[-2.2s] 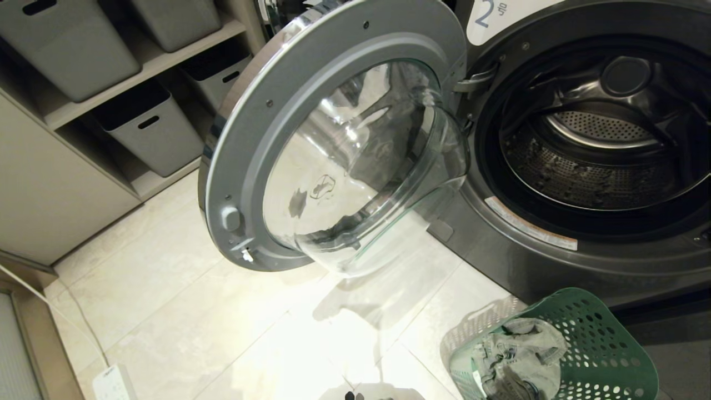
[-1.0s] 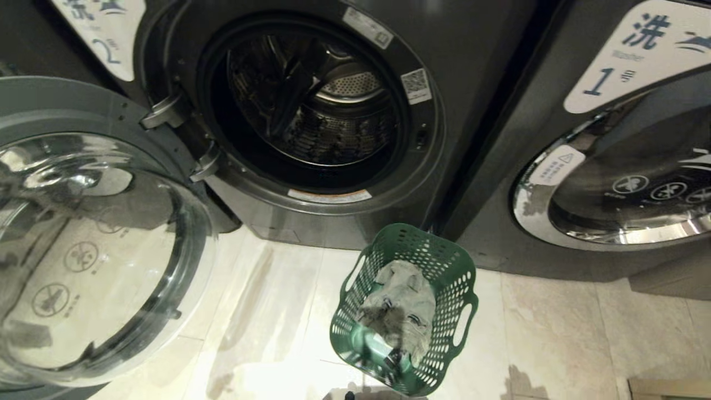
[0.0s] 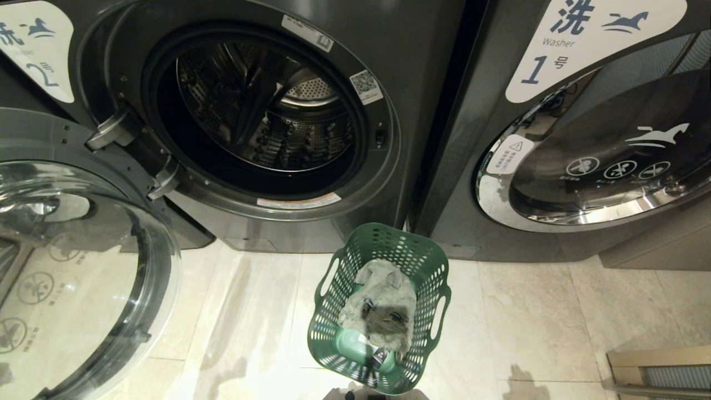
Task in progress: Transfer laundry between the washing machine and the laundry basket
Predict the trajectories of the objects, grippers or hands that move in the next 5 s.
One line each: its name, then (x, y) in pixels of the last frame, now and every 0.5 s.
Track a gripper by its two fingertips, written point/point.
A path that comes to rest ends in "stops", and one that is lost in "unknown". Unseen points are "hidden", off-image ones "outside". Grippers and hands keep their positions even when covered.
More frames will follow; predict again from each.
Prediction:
round washing machine door: (20, 271) (20, 271) (20, 271) (20, 271) (20, 271) (20, 271) (35, 269) (82, 252) (147, 217) (195, 179) (215, 159)
robot's left gripper: outside outside outside outside outside outside outside outside outside (20, 234)/(21, 231) (88, 223)/(90, 223)

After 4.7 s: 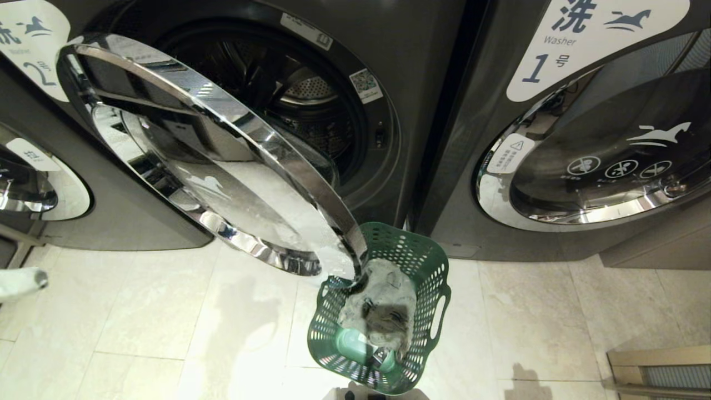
round washing machine door: (213, 161) (216, 157) (220, 152) (224, 145) (232, 124) (238, 114) (229, 130) (229, 129) (233, 122) (238, 113) (242, 105)
robot's left gripper: (46, 262)/(48, 261) (129, 191)/(130, 192) (211, 143)/(213, 143) (242, 140)/(244, 140) (273, 98)/(274, 98) (319, 123)/(321, 123) (391, 178)/(393, 179) (395, 193)/(397, 194) (384, 188)/(385, 189) (387, 164)/(389, 165) (391, 151)/(392, 152)

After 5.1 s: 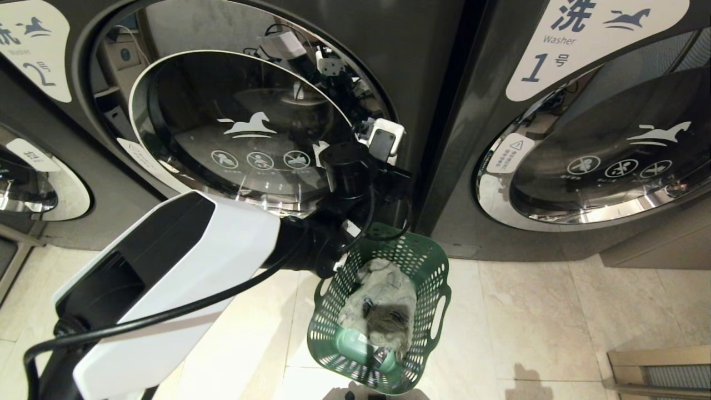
robot's left gripper: (388, 149)/(390, 150) (376, 144)/(377, 145) (375, 137)/(377, 138) (376, 137)/(378, 138) (349, 171)/(351, 171) (246, 180)/(249, 181) (89, 243)/(92, 243) outside outside outside outside

